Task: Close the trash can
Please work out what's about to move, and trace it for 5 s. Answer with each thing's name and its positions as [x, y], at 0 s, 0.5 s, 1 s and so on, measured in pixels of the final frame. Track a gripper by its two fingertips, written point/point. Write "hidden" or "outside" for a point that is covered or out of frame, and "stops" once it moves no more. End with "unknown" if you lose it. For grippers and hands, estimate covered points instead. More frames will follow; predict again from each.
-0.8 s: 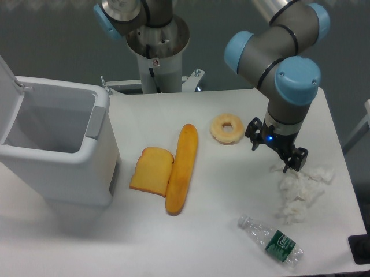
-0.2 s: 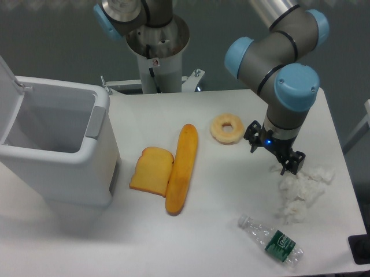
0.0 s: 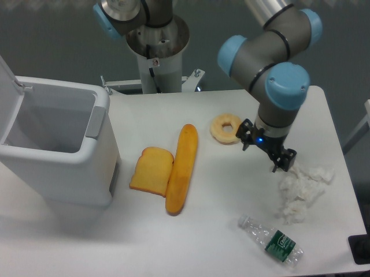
white trash can lid: [6, 97] [6, 97] [6, 97] [6, 97] [6, 97] [6, 97] [6, 97] [6, 97] [6, 92] [8, 89] [21, 102]
gripper: [275, 171]/[247, 150] [237, 155]/[208, 138] [190, 107]/[161, 89] [127, 82]/[101, 62] [79, 72]/[51, 50] [44, 70]/[11, 44] [30, 71]/outside [20, 75]/outside [24, 73]/outside [50, 78]/[9, 58] [81, 88]/[37, 71]

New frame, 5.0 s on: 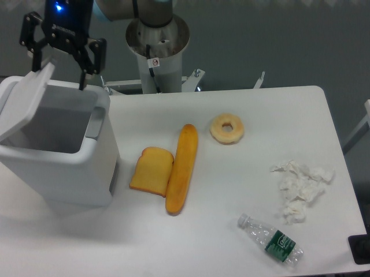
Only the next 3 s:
white trash can lid: [21, 102] [34, 110] [43, 115] stops
gripper: [81, 88]/[37, 71] [103, 113]/[61, 100] [114, 128]/[74, 117] [120, 133]/[79, 122] [119, 130]/[78, 119] [193, 127]/[152, 122] [271, 140]/[234, 134]

